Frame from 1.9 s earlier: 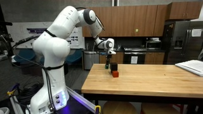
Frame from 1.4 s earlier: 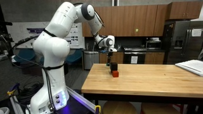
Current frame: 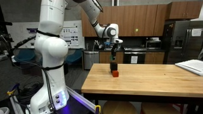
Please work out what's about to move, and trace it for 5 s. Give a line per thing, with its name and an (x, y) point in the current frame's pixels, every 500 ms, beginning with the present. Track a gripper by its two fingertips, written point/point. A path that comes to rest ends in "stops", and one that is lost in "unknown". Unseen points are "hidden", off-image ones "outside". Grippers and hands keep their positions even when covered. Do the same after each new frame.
gripper: (114, 60)/(113, 59) (113, 61)/(112, 60) (112, 63)/(111, 61) (113, 63)/(112, 62) (114, 63)/(113, 62) (115, 63)/(114, 62) (115, 64)/(114, 62) (115, 64)/(113, 62) (116, 63)/(113, 61) (117, 63)/(115, 60) (117, 63)/(118, 60)

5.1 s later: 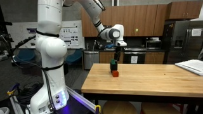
gripper: (117, 64)/(118, 61) (114, 66)/(118, 64) (113, 66)/(119, 64) (113, 66)/(120, 65) (112, 67)/(120, 66) (112, 68)/(120, 68) (112, 68)/(120, 68) (114, 68)/(122, 67) (115, 70)/(123, 69) (114, 73)/(122, 73) (113, 75)/(122, 75)

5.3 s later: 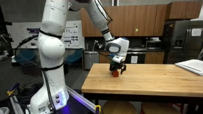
green cube: (114, 61) (114, 61) hidden hidden hidden (115, 64) (115, 67) stops
large black cube: (114, 67) (114, 67) (114, 67) (114, 67) (114, 67) (114, 70) (115, 72) stops
red cube: (115, 74) (115, 74) (115, 74) (115, 74) (115, 74) (123, 74) (135, 78) (140, 80) stops
gripper: (112, 74)/(121, 74) (112, 75)/(120, 74) (111, 75)/(119, 74) (113, 76)/(118, 75) (113, 76)/(118, 75) (118, 72)/(123, 71) (121, 55)/(125, 52) (117, 51)/(122, 48) (113, 61)/(120, 58) (112, 69)/(119, 68) (108, 70)/(114, 68)

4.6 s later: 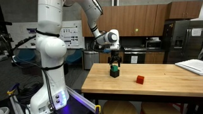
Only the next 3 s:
green cube: (115, 68) (115, 68) (115, 68) (115, 68) (110, 70) (106, 71) (106, 71)
gripper: (112, 69)/(119, 68) (108, 69)/(113, 67) (114, 66)/(118, 62) (131, 65)/(136, 60) (118, 73)/(125, 71) (103, 68)/(109, 66) (100, 60)/(105, 59)

